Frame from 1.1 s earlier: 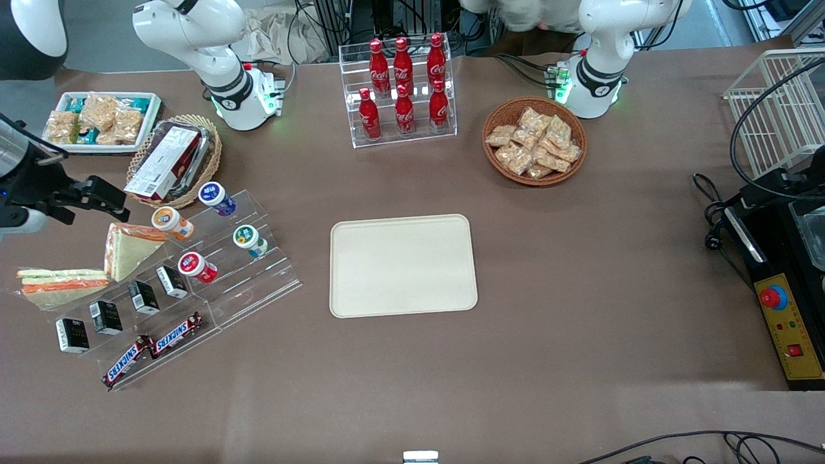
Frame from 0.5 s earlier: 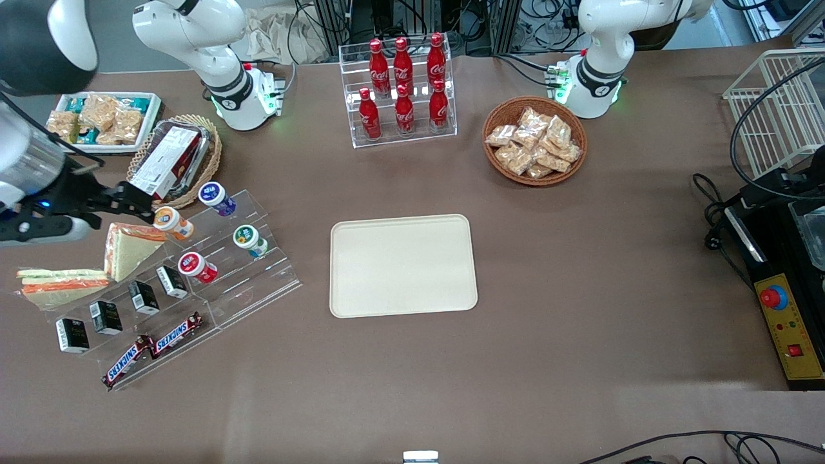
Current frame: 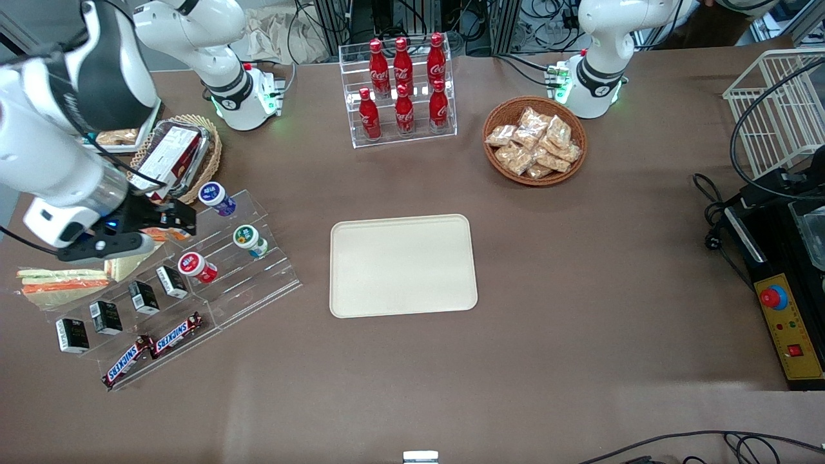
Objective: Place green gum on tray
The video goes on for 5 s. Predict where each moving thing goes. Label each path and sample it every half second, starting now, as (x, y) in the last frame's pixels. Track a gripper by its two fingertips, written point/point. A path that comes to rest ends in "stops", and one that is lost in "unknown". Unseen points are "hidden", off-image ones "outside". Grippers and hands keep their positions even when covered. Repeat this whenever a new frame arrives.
green gum bottle: (250, 240) (250, 240) (250, 240) (250, 240) (250, 240) (249, 239) (215, 215) (191, 192) (277, 191) (341, 222) (349, 232)
gripper: (147, 239)/(192, 231) (193, 248)/(233, 239) (220, 247)/(257, 238) (232, 244)/(268, 235) (233, 243)/(268, 234) (236, 243)/(258, 237) (216, 235)/(240, 229) (169, 188)/(200, 181) (262, 183)/(291, 182) (326, 218)/(349, 219) (334, 228)/(355, 231)

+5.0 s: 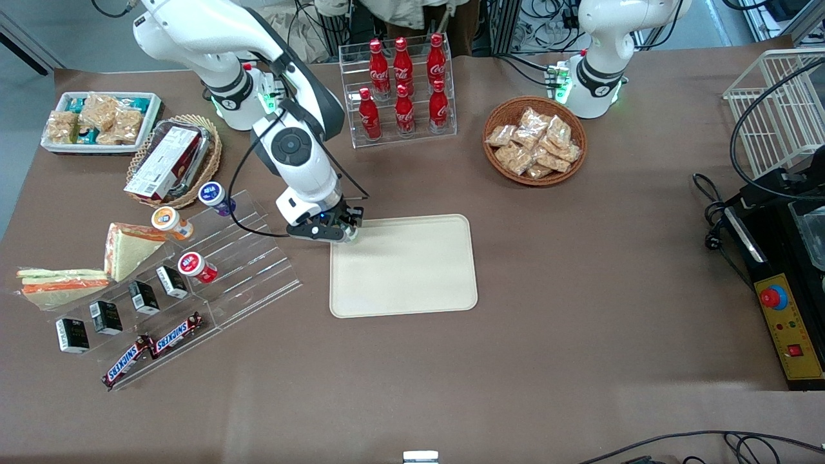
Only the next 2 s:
gripper: (334, 227)/(355, 229) (339, 237)/(359, 240) (332, 237)/(364, 242) (308, 233)/(345, 239) (193, 194)/(244, 196)

